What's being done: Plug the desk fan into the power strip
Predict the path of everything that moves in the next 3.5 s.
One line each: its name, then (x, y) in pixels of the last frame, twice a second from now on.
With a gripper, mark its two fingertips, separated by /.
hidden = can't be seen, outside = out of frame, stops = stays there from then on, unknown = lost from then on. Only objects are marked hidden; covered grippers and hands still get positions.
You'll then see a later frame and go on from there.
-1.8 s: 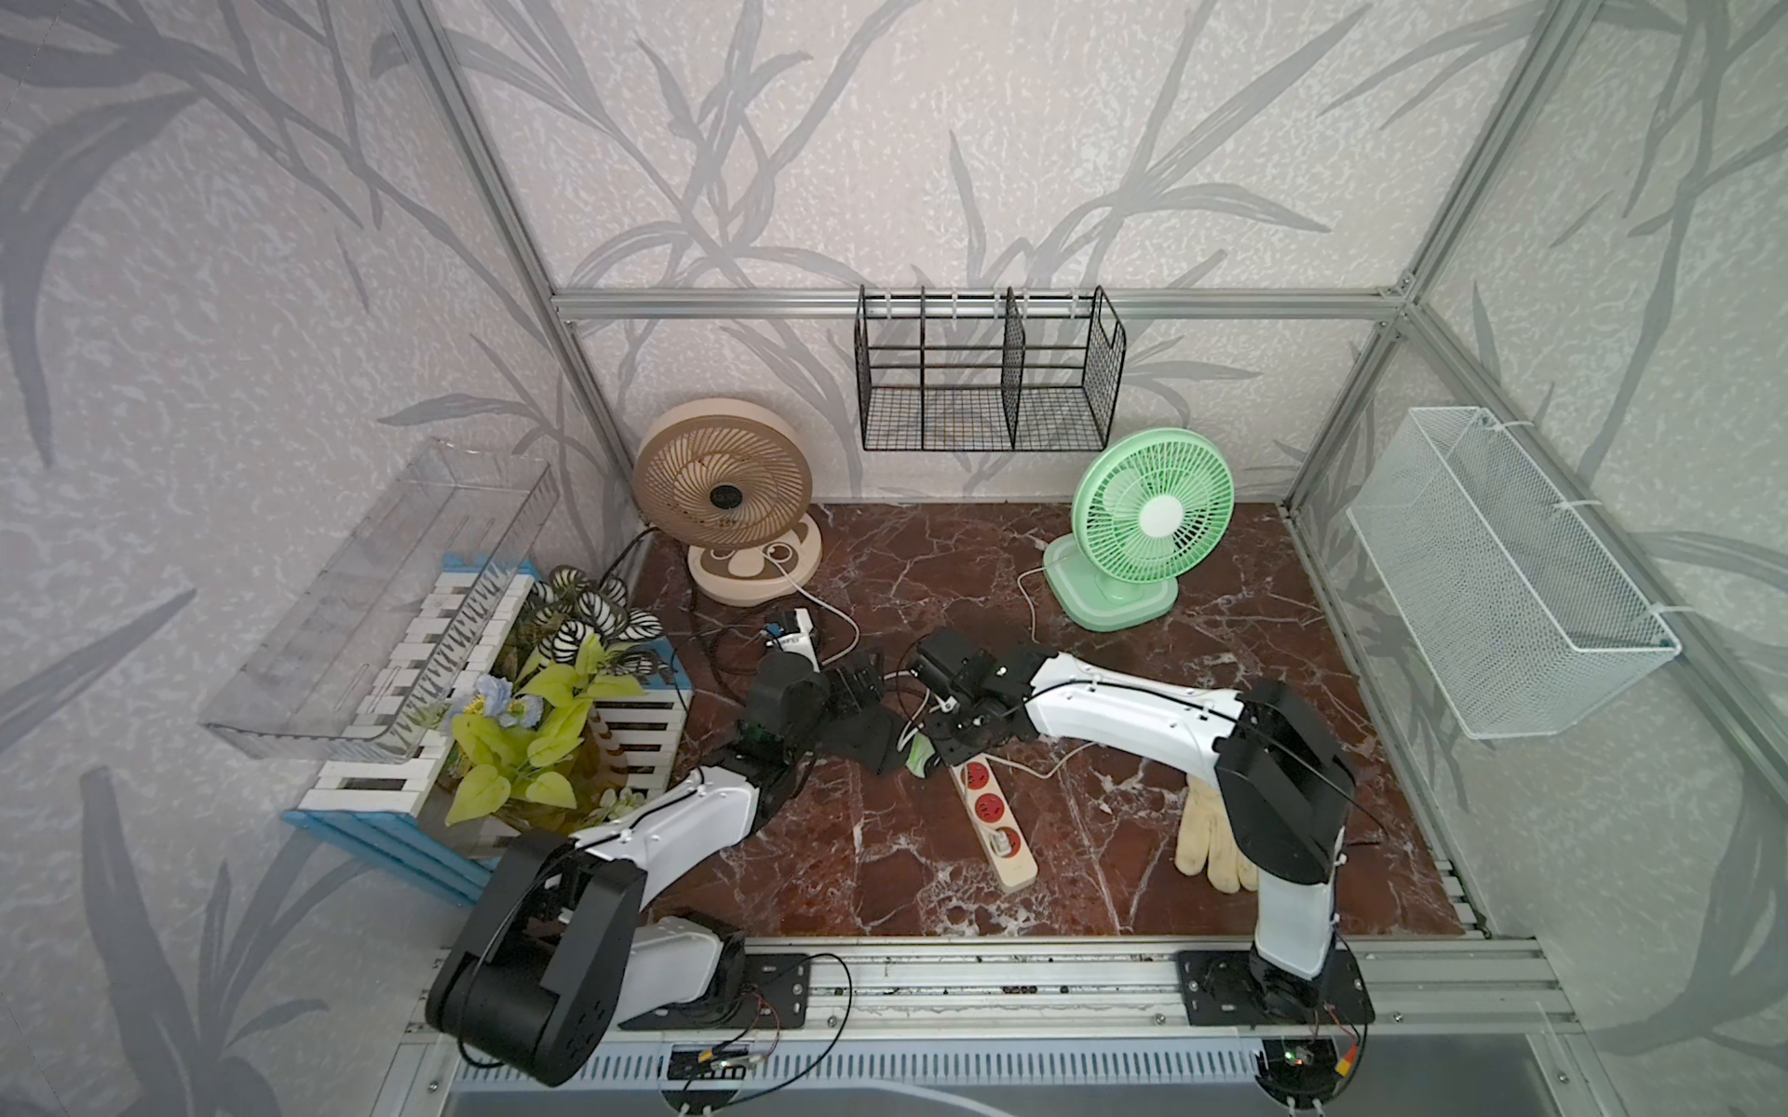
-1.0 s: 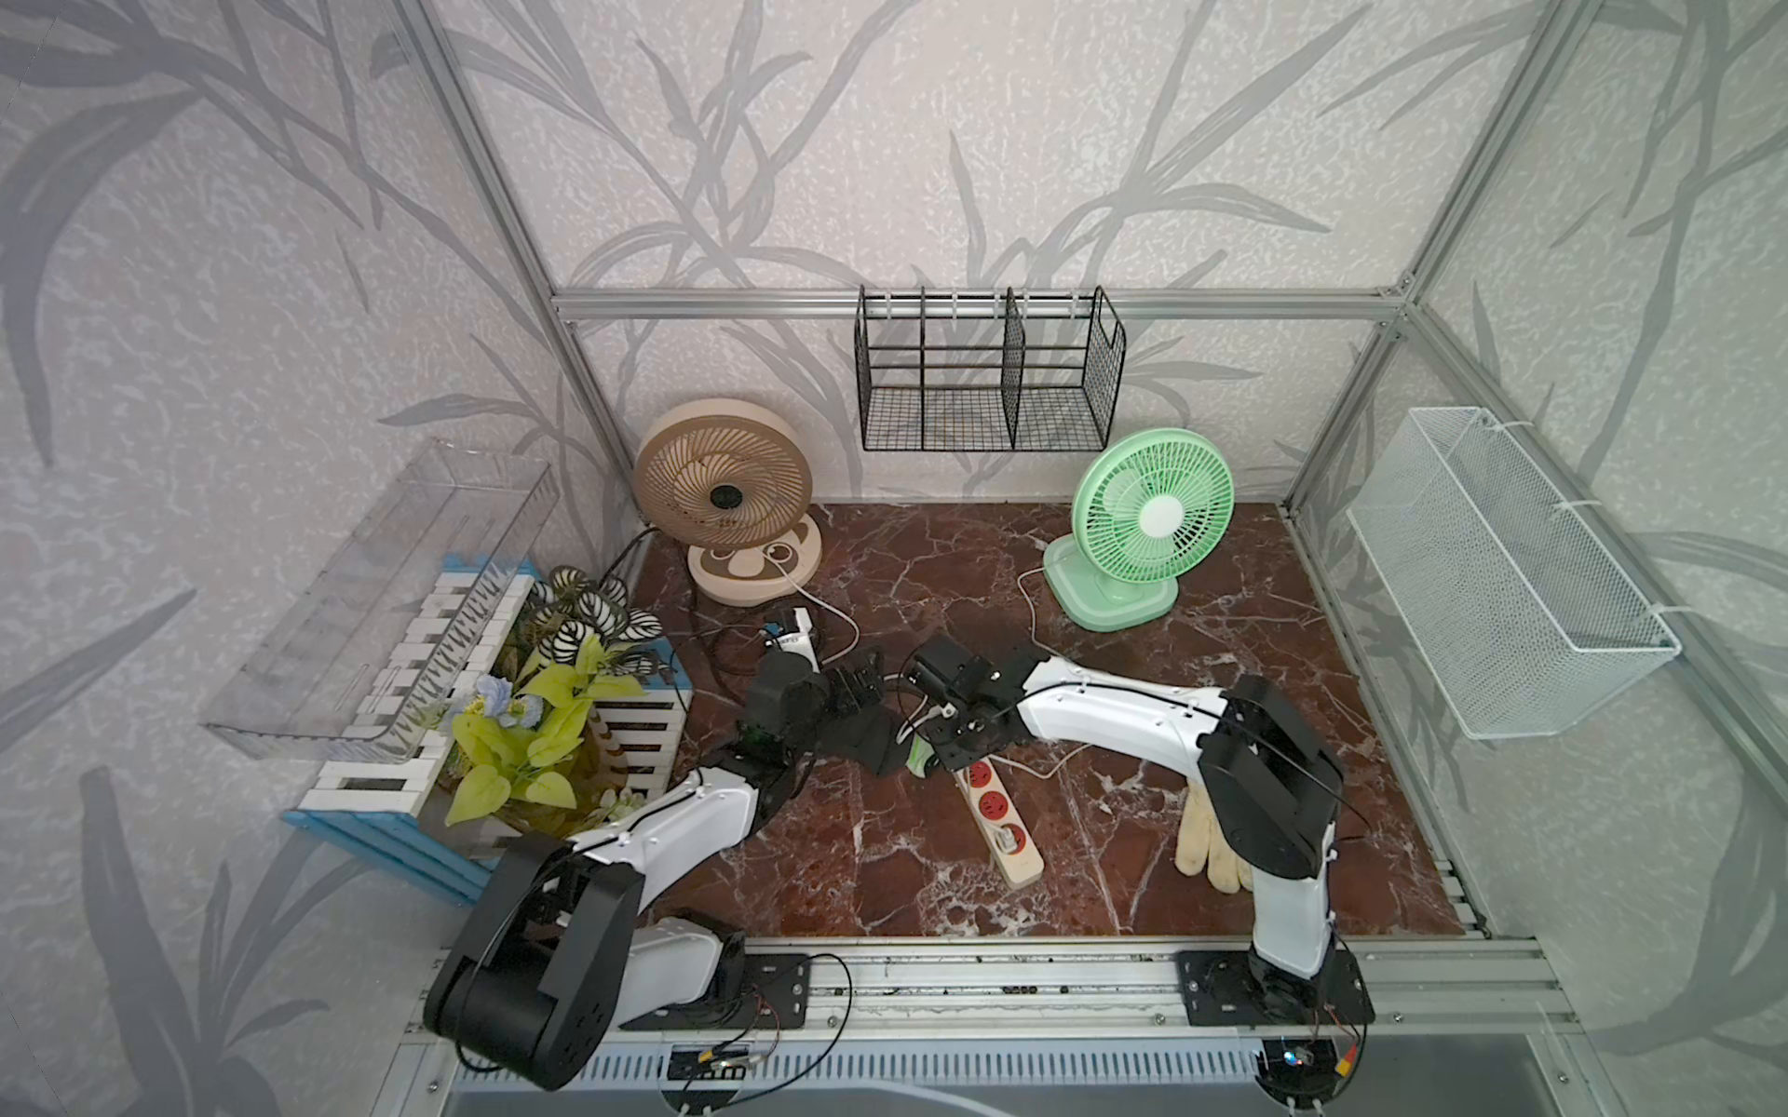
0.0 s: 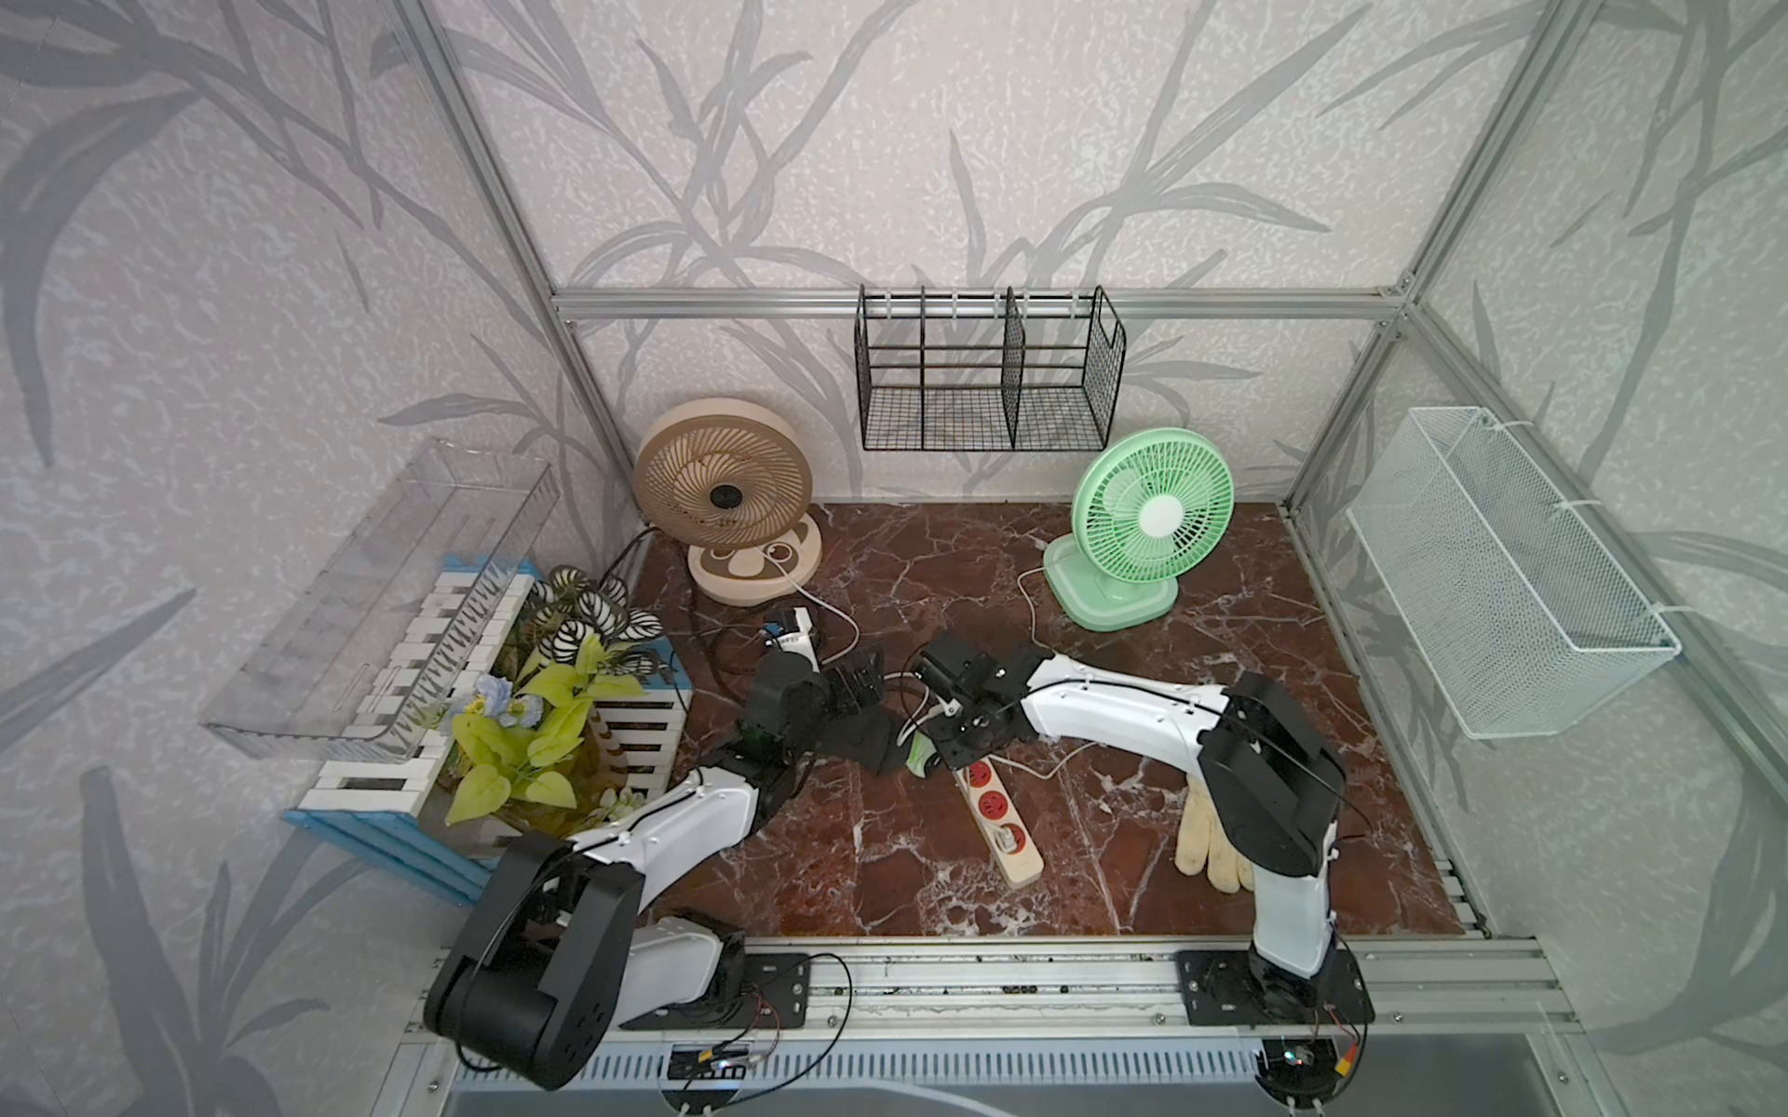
left gripper: (872, 653)/(888, 693) (867, 645)/(884, 684) (863, 644)/(882, 684) (854, 648)/(874, 690) (806, 665)/(841, 694) (729, 690)/(797, 698) (692, 688)/(771, 685) (679, 679)/(760, 670)
right gripper: (936, 737)/(958, 723) (934, 739)/(958, 721) (976, 759)/(993, 727) (1049, 769)/(1056, 725) (1155, 726)/(1171, 687) (1185, 705)/(1236, 685) (1183, 690)/(1248, 682) (1173, 665)/(1243, 659)

